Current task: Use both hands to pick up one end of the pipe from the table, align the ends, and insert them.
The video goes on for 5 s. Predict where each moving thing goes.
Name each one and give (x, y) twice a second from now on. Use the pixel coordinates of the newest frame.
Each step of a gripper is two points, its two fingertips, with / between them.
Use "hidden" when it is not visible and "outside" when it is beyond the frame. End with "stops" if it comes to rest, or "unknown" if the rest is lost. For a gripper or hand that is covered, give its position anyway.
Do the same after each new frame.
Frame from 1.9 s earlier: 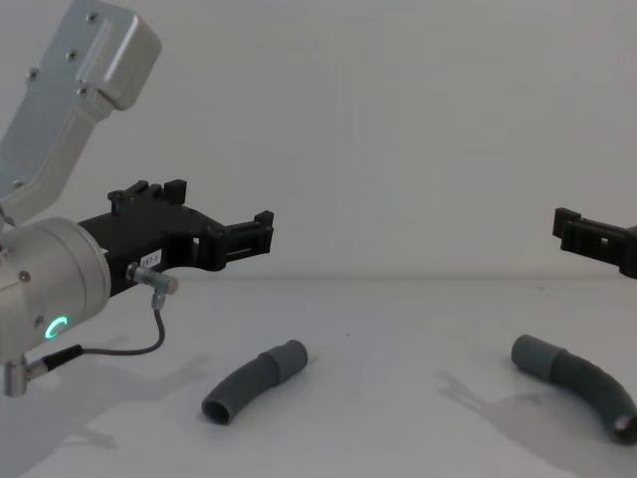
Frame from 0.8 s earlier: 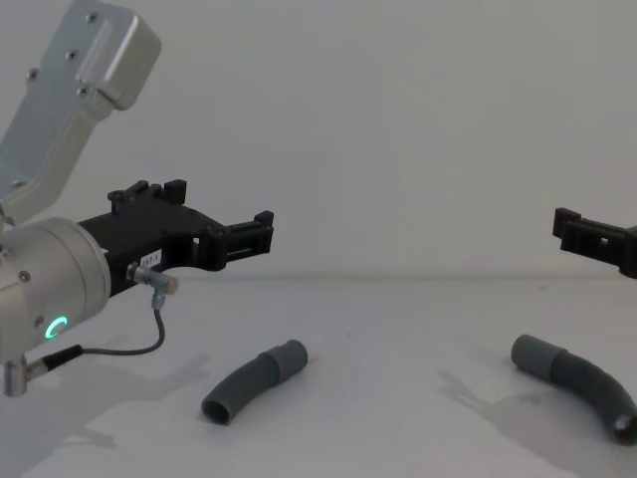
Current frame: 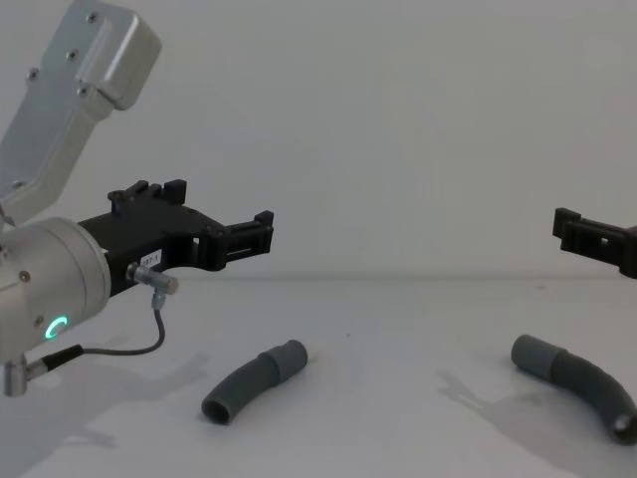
left gripper: (177, 190)/(266, 223) (177, 190)/(266, 223) (177, 191)/(265, 225) (177, 193)/(260, 232) (181, 210)/(258, 253) (200, 245)/(272, 290) (203, 273)/(272, 320) (218, 291)/(284, 336) (231, 303)/(296, 347) (239, 316)/(305, 359) (246, 325)/(306, 364)

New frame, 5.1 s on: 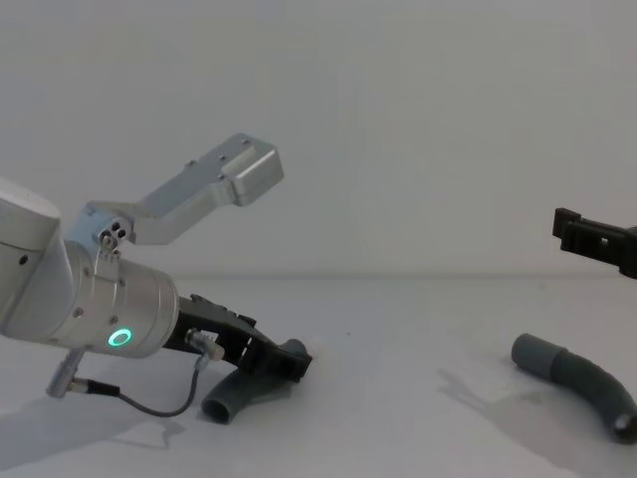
gray hose with white connector: (257, 378) (247, 369) stops
left gripper: (248, 327)/(306, 364) (264, 337)/(288, 358) stops
right gripper: (560, 221)/(635, 200) (560, 221)/(635, 200) (543, 235)/(625, 213) (530, 254)/(614, 230) (535, 289)/(612, 261) (543, 321)/(612, 289) (557, 345)/(623, 311) (556, 373)/(620, 338) (557, 379)/(622, 348) (553, 387)/(618, 357) (548, 392)/(614, 363)

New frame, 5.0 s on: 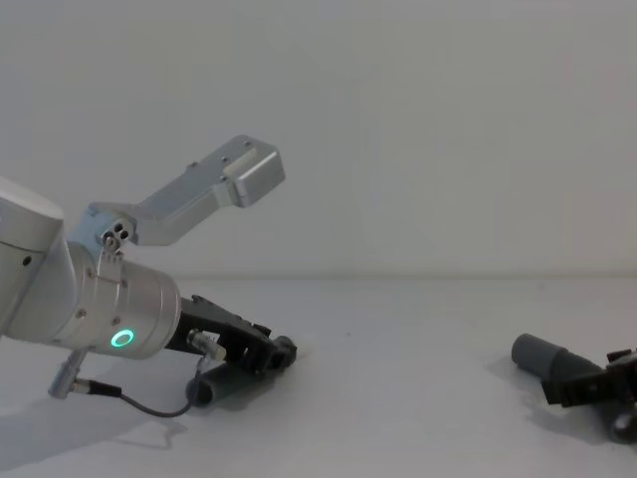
gray hose with white connector: (246, 369) (246, 369) (246, 369) (263, 340) (280, 310) (295, 283) (307, 268) (332, 256) (360, 249) (379, 245) (385, 244)
gray hose with socket cuff: (582, 381) (582, 381) (580, 385) (589, 356) (598, 326) (614, 298) (628, 282) (619, 268) (606, 259) stops
left gripper: (266, 337)/(286, 357) (266, 337)/(286, 357) (266, 337)/(286, 357) (284, 307)/(304, 329) (303, 278)/(323, 300) (323, 249)/(343, 274) (340, 235)/(359, 263) (365, 223)/(381, 252) (395, 215)/(408, 245) (414, 210)/(427, 241) (421, 209)/(434, 240)
right gripper: (548, 392)/(614, 363) (553, 391)/(604, 368) (570, 386)/(587, 373) (578, 358)/(596, 343) (586, 330)/(604, 312) (604, 305)/(620, 282) (625, 294)/(634, 264) (615, 281)/(622, 246) (603, 272)/(607, 236) (597, 271)/(602, 236) (601, 274)/(606, 240)

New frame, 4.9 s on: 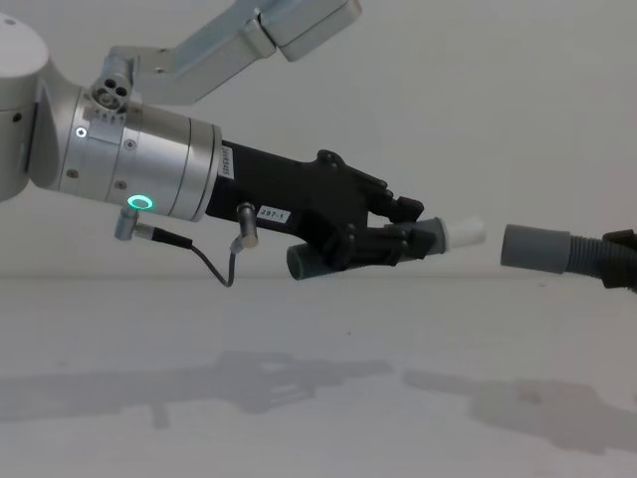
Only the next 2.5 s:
gray hose with white connector: (384, 244) (387, 245) (391, 246) (395, 247) (399, 248) (403, 250)
gray hose with socket cuff: (605, 262) (605, 263) (602, 262) (595, 259) (592, 255) (592, 251)
left gripper: (420, 209)/(433, 240) (424, 210)/(437, 241) (428, 212)/(441, 243) (432, 212)/(444, 244) (438, 213)/(450, 245) (443, 214)/(455, 247)
right gripper: (601, 274)/(606, 240) (601, 274)/(606, 241) (598, 274)/(603, 241) (590, 271)/(597, 238) (586, 266)/(593, 234) (586, 262)/(593, 228)

